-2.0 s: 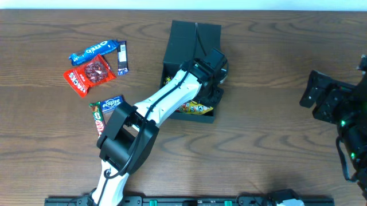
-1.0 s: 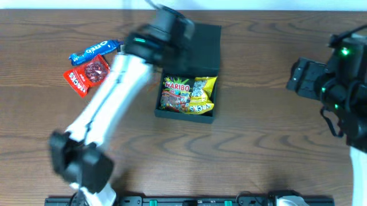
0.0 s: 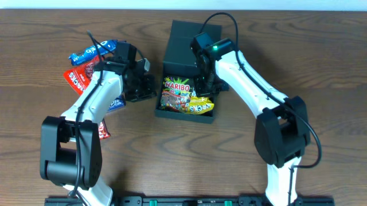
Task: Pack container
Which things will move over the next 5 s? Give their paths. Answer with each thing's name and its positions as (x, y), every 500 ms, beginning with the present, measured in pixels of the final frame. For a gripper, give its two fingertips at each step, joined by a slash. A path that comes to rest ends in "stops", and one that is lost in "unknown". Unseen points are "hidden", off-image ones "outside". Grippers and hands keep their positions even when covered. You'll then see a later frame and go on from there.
robot's left gripper: (155, 95)/(155, 95) (157, 96)/(158, 95) (157, 95)/(158, 95) (157, 95)/(158, 95) (157, 94)/(158, 94) (157, 94)/(158, 94) (157, 94)/(158, 94) (157, 94)/(158, 94) (157, 94)/(158, 94) (126, 78)/(127, 78) (64, 85)/(88, 72)
robot's right gripper: (207, 96)/(207, 96) (206, 100)/(206, 100) (212, 89)/(212, 89) (209, 98)/(209, 98) (208, 103)/(208, 103) (209, 101)/(209, 101) (210, 82)/(210, 82) (210, 85)/(210, 85) (211, 79)/(211, 79) (233, 54)/(235, 54) (240, 47)/(269, 49)

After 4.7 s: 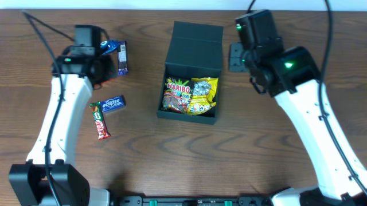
red candy bag: (89, 75) (89, 75) (90, 75) (91, 75) (100, 74) (142, 72) (178, 90) (178, 88) (179, 91) stops
robot's left gripper: (97, 73)/(99, 73) (68, 87)/(92, 73) (81, 87)/(98, 75) (90, 83)/(91, 83) (81, 72)/(81, 72) (134, 82)/(134, 83) (171, 87)/(171, 88) (169, 85)/(169, 85) (165, 68)/(167, 93) (128, 33)/(148, 58) (110, 47)/(138, 54)
robot's right gripper: (240, 52)/(250, 52) (244, 42)/(276, 45) (250, 41)/(281, 44) (250, 41)/(281, 44) (250, 41)/(280, 43) (269, 39)/(303, 44) (282, 57)/(317, 62) (284, 57)/(321, 62) (283, 56)/(320, 61) (283, 53)/(320, 58) (262, 27)/(298, 30)

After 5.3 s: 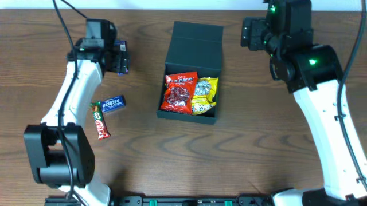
blue Oreo pack: (93, 50) (93, 50) (94, 51) (96, 51) (95, 50) (91, 45) (116, 22) (146, 52) (170, 80) (170, 87) (171, 87)
robot's left gripper: (90, 59)/(118, 61) (69, 41)/(95, 46) (79, 40)/(102, 46) (87, 49)/(104, 54) (88, 51)/(100, 54) (87, 45)/(97, 45) (114, 23)/(125, 22) (166, 67)/(178, 67) (163, 76)/(174, 77) (167, 86)/(178, 86) (166, 86)/(177, 86)
robot's right gripper: (248, 23)/(281, 22) (243, 23)/(276, 21) (243, 22)/(275, 22) (250, 20)/(281, 21) (250, 19)/(281, 21) (250, 17)/(281, 20) (265, 12)/(297, 16) (300, 29)/(338, 38) (301, 35)/(338, 43) (296, 37)/(332, 44) (295, 37)/(332, 44)

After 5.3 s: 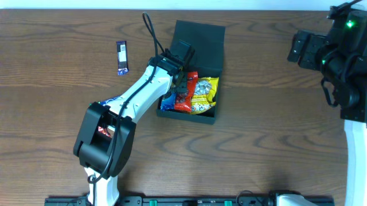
robot's left gripper: (164, 86)/(177, 85) (164, 77)/(180, 77) (165, 89)/(166, 89) (166, 102)/(167, 102) (164, 103)/(165, 103) (175, 65)/(175, 65) (170, 65)/(170, 65) (171, 66)/(171, 66) (127, 51)/(127, 51) (111, 56)/(129, 52) (113, 60)/(129, 56)

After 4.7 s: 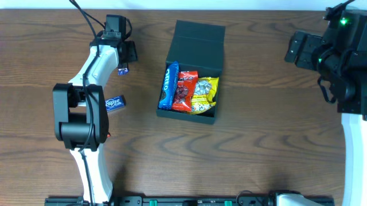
dark blue snack bar with barcode: (122, 58) (122, 58) (122, 58) (122, 58) (123, 54) (127, 40) (157, 49) (171, 80) (178, 86) (183, 89) (186, 87)
robot's left gripper: (113, 58)/(130, 54) (113, 61)/(128, 57) (115, 61)/(128, 57) (116, 61)/(126, 58) (118, 61)/(125, 59) (115, 37)/(122, 35) (154, 47)/(162, 47) (167, 81)/(174, 82) (177, 90)/(184, 90) (176, 90)/(183, 91) (178, 86)/(189, 87)
robot's right gripper: (292, 40)/(328, 48) (292, 40)/(328, 48) (292, 40)/(328, 48) (292, 41)/(328, 48) (291, 41)/(328, 48) (296, 36)/(334, 45) (331, 38)/outside (326, 39)/outside (320, 47)/(361, 60) stops

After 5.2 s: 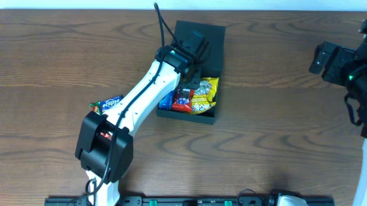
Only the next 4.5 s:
red and green KitKat bar: (99, 121) (99, 121) (99, 121) (99, 121) (99, 121) (99, 121) (99, 121) (98, 121) (97, 98) (97, 69)
robot's left gripper: (178, 80)/(191, 81) (180, 80)/(181, 80) (115, 83)/(116, 83) (87, 109)/(101, 107) (73, 123)/(89, 116) (90, 127)/(104, 121) (90, 127)/(105, 121) (92, 124)/(101, 121) (93, 123)/(98, 121) (102, 63)/(107, 61)
robot's right gripper: (318, 48)/(359, 60) (318, 48)/(358, 59) (318, 44)/(359, 55) (309, 37)/(346, 48) (307, 37)/(344, 47) (307, 36)/(344, 46) (307, 36)/(344, 46) (307, 34)/(344, 44) (308, 32)/(345, 42) (310, 27)/(347, 37)

